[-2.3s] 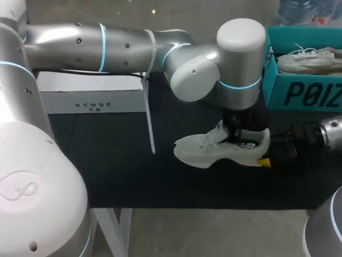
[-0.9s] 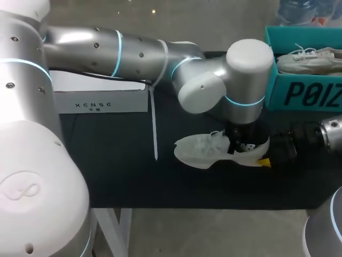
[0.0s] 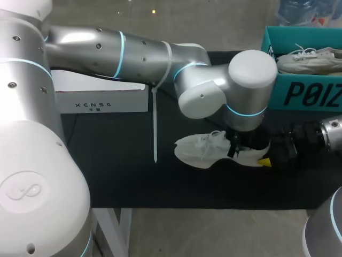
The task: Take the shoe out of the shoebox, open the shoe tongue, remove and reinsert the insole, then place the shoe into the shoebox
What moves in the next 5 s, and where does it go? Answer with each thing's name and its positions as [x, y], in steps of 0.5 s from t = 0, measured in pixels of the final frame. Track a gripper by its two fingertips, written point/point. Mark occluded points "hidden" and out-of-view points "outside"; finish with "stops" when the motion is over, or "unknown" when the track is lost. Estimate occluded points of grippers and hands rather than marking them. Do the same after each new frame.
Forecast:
blue and black insole: [224, 148] [225, 147] [226, 145] [237, 142] [254, 138] [272, 135] [273, 117] [265, 89] [245, 68] [230, 59] [226, 55]
robot's left gripper: [236, 153]/[235, 153] [237, 142]/[237, 143] [237, 135]/[237, 135] [236, 134]/[236, 135] [251, 141]/[251, 141] [274, 137]/[273, 137] [307, 105]/[307, 105] [296, 64]/[296, 65] [245, 51]/[245, 52] [219, 31]/[219, 31] [216, 32]/[216, 32]

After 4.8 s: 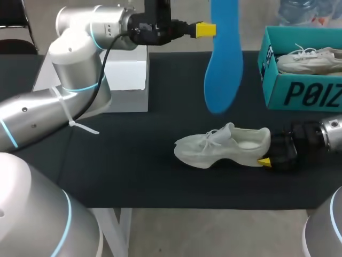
robot's right gripper: [258, 162]/[254, 143] [258, 162]/[254, 143] [258, 162]/[254, 143] [262, 161]/[258, 139] [271, 160]/[268, 138] [280, 154]/[277, 133] [277, 145]/[278, 124] [281, 147]/[281, 124] [280, 147]/[280, 124] stops

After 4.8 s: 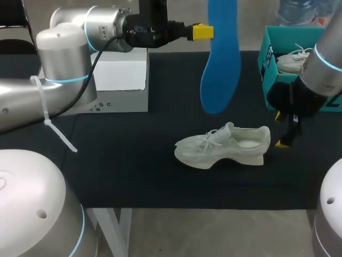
white sneaker: [223, 147] [223, 147] [223, 147] [223, 147] [225, 147] [228, 146] [232, 145] [236, 142] [243, 139] [247, 132] [251, 133]
robot's right gripper: [279, 146]/[279, 123] [276, 143]/[275, 120] [262, 131]/[261, 110] [252, 136]/[252, 116] [250, 145]/[249, 128] [249, 136]/[248, 133] [256, 128]/[256, 127] [260, 126]/[260, 125] [269, 130]/[269, 129] [276, 132]/[277, 131] [278, 139]/[279, 138]

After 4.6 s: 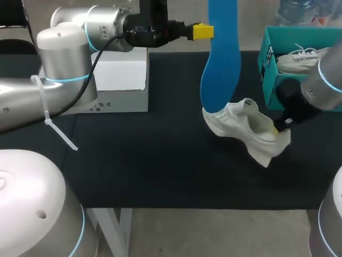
white sneaker: [248, 130] [252, 134] [255, 138] [254, 141] [250, 146] [248, 151] stops
robot's right gripper: [276, 132]/[277, 131] [278, 142]/[279, 141] [279, 154]/[280, 154] [276, 160]/[277, 160] [269, 166]/[270, 166] [264, 168]/[270, 170] [259, 150]/[284, 158] [265, 148]/[292, 157] [278, 134]/[303, 147] [285, 124]/[304, 144] [287, 112]/[296, 139]

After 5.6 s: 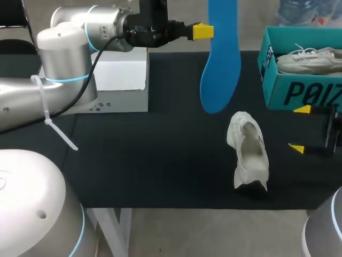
blue and black insole: [221, 56] [221, 56] [221, 56] [221, 56] [221, 56] [221, 56] [221, 56] [221, 56] [222, 57] [206, 74] [185, 100]
robot's left gripper: [213, 32]/[213, 32] [213, 32]/[213, 32] [213, 32]/[213, 32] [213, 32]/[213, 32] [213, 32]/[213, 32] [213, 32]/[213, 32] [213, 32]/[213, 32] [213, 32]/[213, 32] [213, 32]/[213, 32] [201, 53]/[201, 53] [172, 91]/[172, 92]
robot's right gripper: [294, 113]/[290, 143] [295, 114]/[291, 145] [290, 110]/[286, 142] [292, 114]/[286, 145] [279, 118]/[273, 147] [265, 114]/[262, 143] [255, 105]/[254, 134] stops

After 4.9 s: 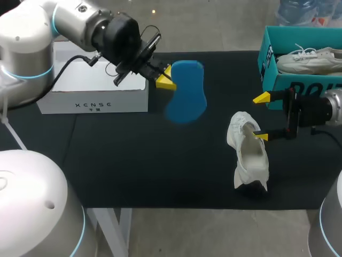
blue and black insole: [186, 92] [181, 130] [192, 147] [217, 135] [241, 134] [248, 132] [247, 130] [250, 128] stops
robot's left gripper: [177, 85]/[176, 85] [165, 122]/[164, 122] [180, 152]/[179, 152] [202, 137]/[202, 137] [232, 136]/[231, 136] [239, 133]/[239, 133] [235, 129]/[234, 130] [241, 130]/[241, 130] [230, 125]/[215, 139] [216, 110]/[195, 134] [217, 109]/[195, 133]
robot's right gripper: [255, 103]/[254, 132] [255, 103]/[254, 132] [255, 103]/[254, 132] [255, 103]/[254, 132] [255, 103]/[254, 132] [255, 103]/[254, 132] [254, 108]/[254, 128] [254, 117]/[254, 119] stops

